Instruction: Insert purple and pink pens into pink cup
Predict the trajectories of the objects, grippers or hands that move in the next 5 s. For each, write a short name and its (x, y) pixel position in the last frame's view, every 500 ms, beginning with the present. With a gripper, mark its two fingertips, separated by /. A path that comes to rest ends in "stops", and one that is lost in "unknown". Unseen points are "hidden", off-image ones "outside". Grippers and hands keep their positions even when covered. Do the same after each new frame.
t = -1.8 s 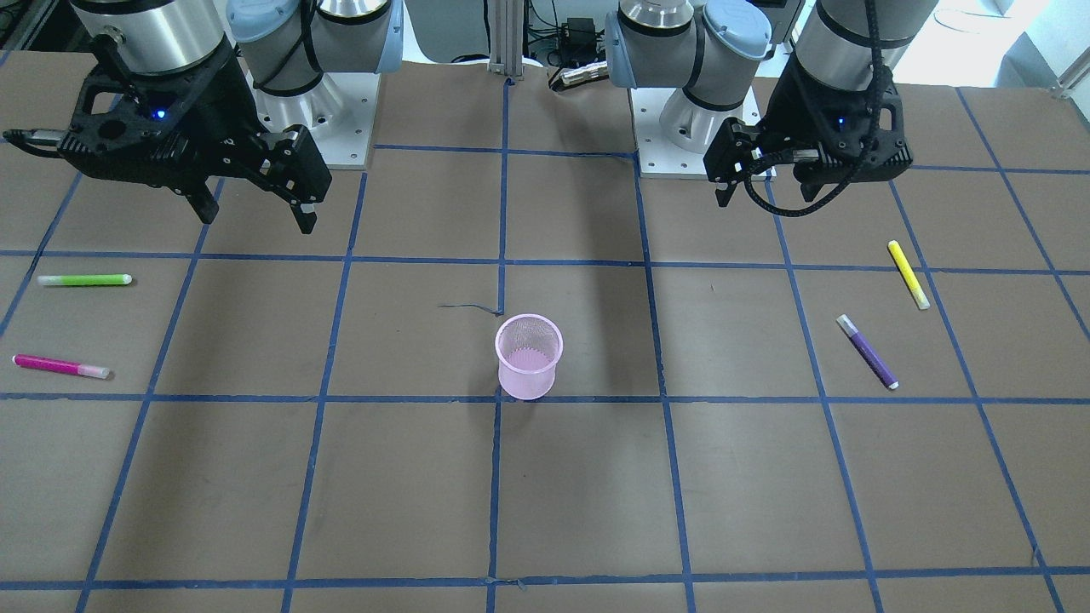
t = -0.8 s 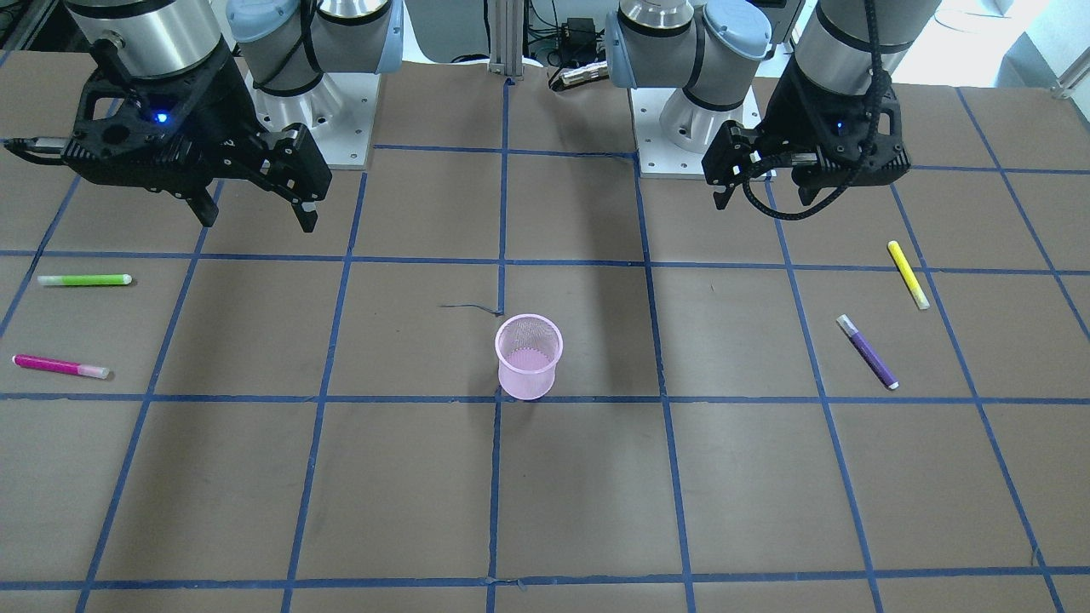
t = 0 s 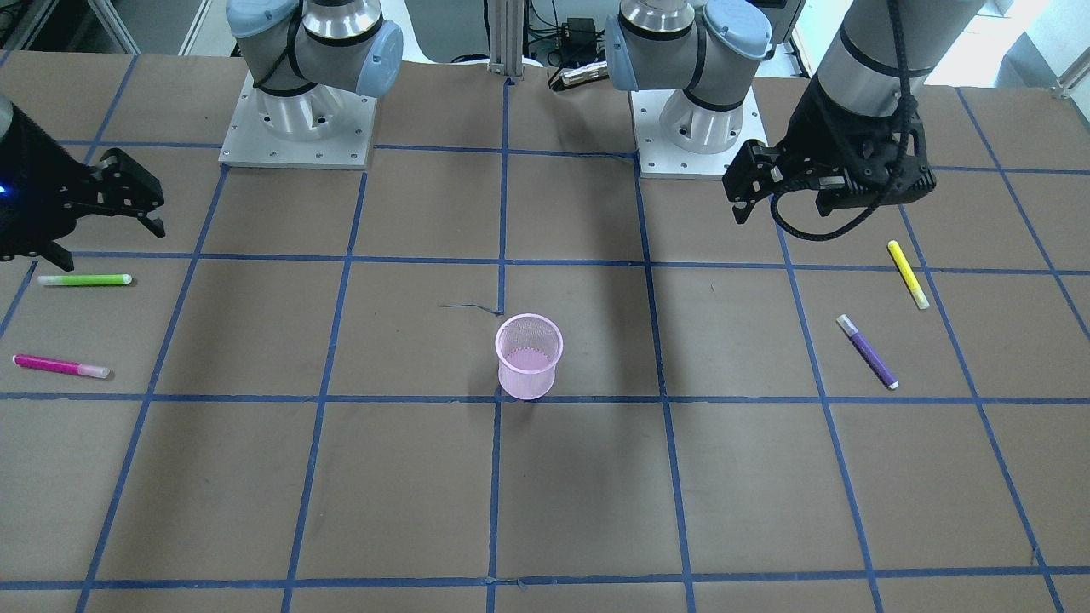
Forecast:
pink pen: (61, 366) (61, 366) (61, 366) (61, 366) (61, 366) (61, 366) (66, 367) (86, 369) (106, 372) (222, 360) (372, 343)
purple pen: (867, 351) (867, 351) (867, 351) (867, 351) (867, 351) (867, 351) (867, 351) (867, 351) (867, 351) (876, 355) (888, 360)
robot's left gripper: (817, 213)/(741, 220) (878, 249)/(811, 266) (927, 311)/(875, 337) (930, 346)/(884, 372) (928, 361)/(884, 383) (918, 366)/(875, 388) (907, 370)/(869, 390) (895, 378)/(874, 389) (893, 378)/(872, 389) (886, 383)/(878, 387) (906, 389)/(898, 394)
robot's right gripper: (156, 233)/(72, 264) (84, 259)/(23, 310) (59, 304)/(10, 358) (47, 333)/(4, 387) (55, 337)/(19, 387) (59, 349)/(36, 383) (54, 362)/(47, 372) (41, 362)/(33, 373) (83, 364)/(73, 376) (243, 346)/(235, 358) (398, 323)/(393, 334)

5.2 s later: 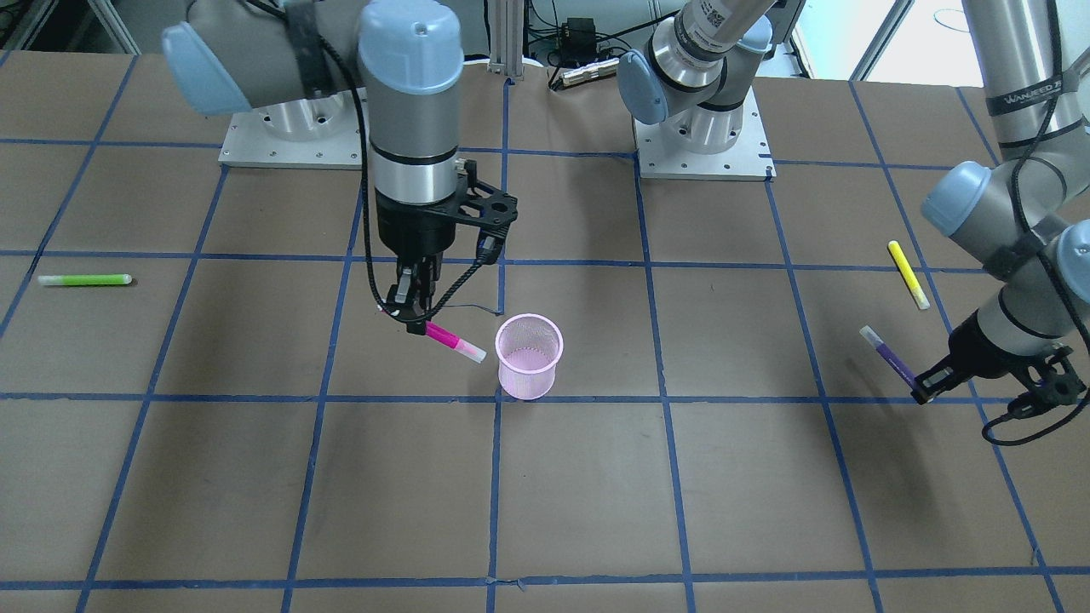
pink pen: (441, 335) (481, 326) (502, 329) (510, 337) (516, 345) (521, 352) stops
purple pen: (894, 363) (896, 370) (896, 371) (868, 379) (834, 389) (795, 398) (681, 383) (580, 369) (570, 363) (561, 358) (558, 356)
robot's left gripper: (931, 398)/(922, 403) (931, 410)/(921, 414) (929, 410)/(919, 414) (925, 409)/(915, 413) (919, 418)/(908, 421) (828, 436)/(816, 439) (693, 427)/(679, 429) (592, 399)/(578, 401) (572, 387)/(559, 389) stops
robot's right gripper: (434, 320)/(430, 330) (474, 317)/(473, 326) (491, 320)/(491, 329) (498, 326)/(499, 337) (495, 308)/(496, 350) (425, 303)/(398, 359) (315, 256)/(256, 311) (338, 242)/(247, 275) (359, 236)/(265, 247) (361, 214)/(272, 210) (360, 212)/(271, 207)

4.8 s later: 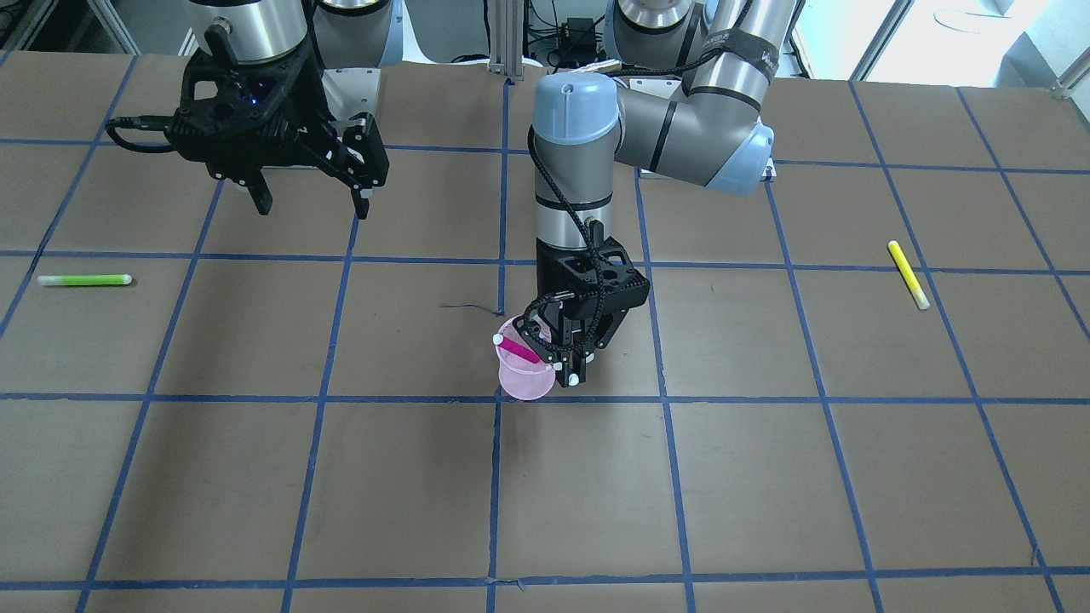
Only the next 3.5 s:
purple pen: (560, 356) (553, 356) (538, 360) stops
robot's left gripper: (573, 379)/(561, 382) (566, 378)/(555, 382) (575, 370)/(536, 381) (597, 366)/(529, 381) (658, 365)/(581, 367) (773, 321)/(694, 316) (798, 264)/(719, 261) (796, 224)/(717, 220)
robot's right gripper: (361, 212)/(272, 208) (359, 211)/(270, 207) (358, 212)/(268, 208) (357, 212)/(268, 208) (357, 211)/(268, 207) (348, 217)/(258, 211) (330, 220)/(241, 212) (330, 219)/(242, 212)

